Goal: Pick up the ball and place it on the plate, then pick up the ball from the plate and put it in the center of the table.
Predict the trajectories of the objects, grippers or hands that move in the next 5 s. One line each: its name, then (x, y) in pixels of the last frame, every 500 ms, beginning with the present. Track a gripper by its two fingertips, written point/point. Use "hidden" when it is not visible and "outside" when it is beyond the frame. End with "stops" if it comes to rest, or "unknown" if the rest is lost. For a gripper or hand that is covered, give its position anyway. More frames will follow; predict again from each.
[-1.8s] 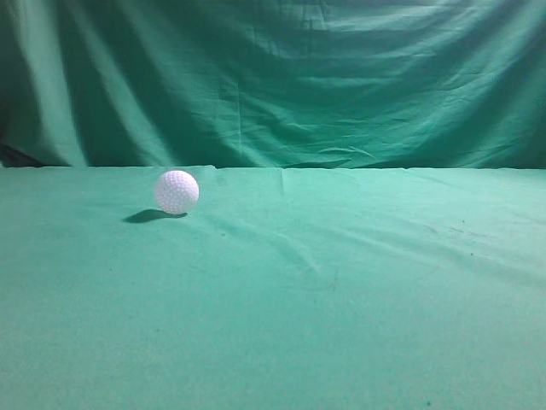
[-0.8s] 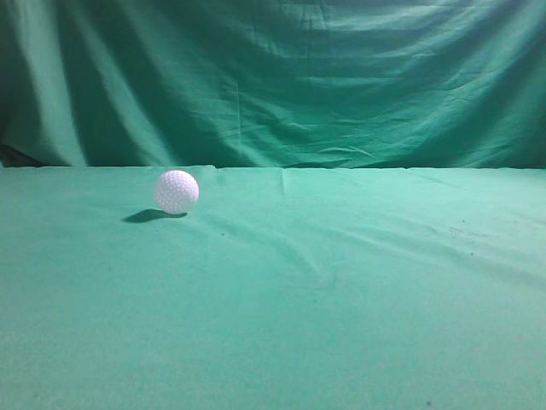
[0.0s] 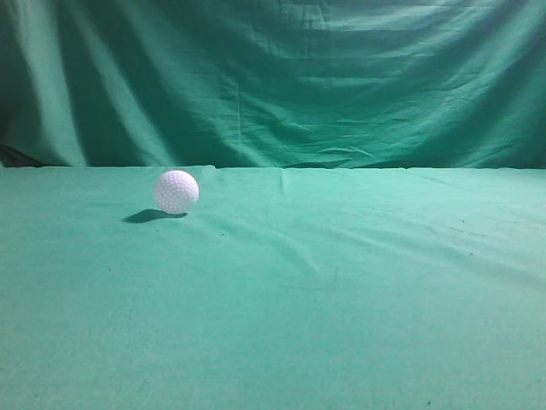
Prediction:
white dimpled ball: (177, 192) (177, 192) (177, 192) (177, 192) (177, 192) (177, 192) (177, 190) (179, 180) (181, 170) (164, 88) (144, 0)
left gripper: outside outside outside outside outside outside (156, 178)/(210, 172) (161, 180)/(207, 175) (167, 183)/(205, 178) outside outside

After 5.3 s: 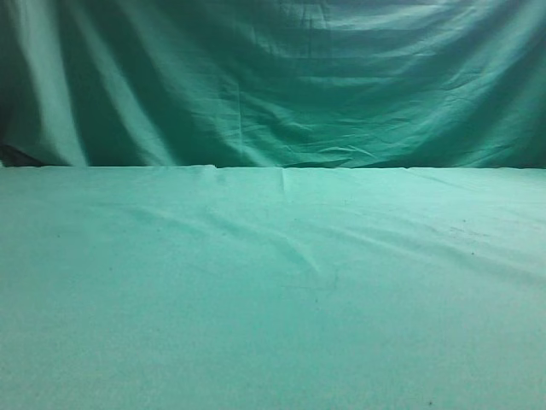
white dimpled ball: hidden hidden hidden hidden hidden hidden hidden (224, 240) (361, 243) (454, 237) (445, 227)

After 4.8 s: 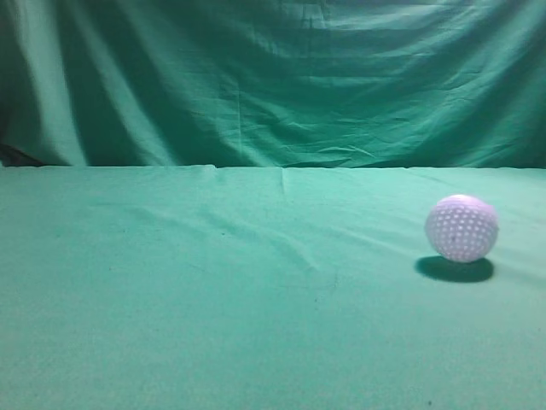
white dimpled ball: (462, 228) (420, 226) (417, 223) (417, 218) (418, 213) (314, 84) (207, 138) (184, 189) (178, 190) stops
right gripper: outside (446, 120)/(544, 131) (404, 156)/(498, 164) (396, 192)/(469, 191) (387, 229)/(439, 218) (285, 96)/(327, 100) (183, 151)/(223, 151) (160, 202)/(203, 198) (147, 160)/(219, 153) outside outside

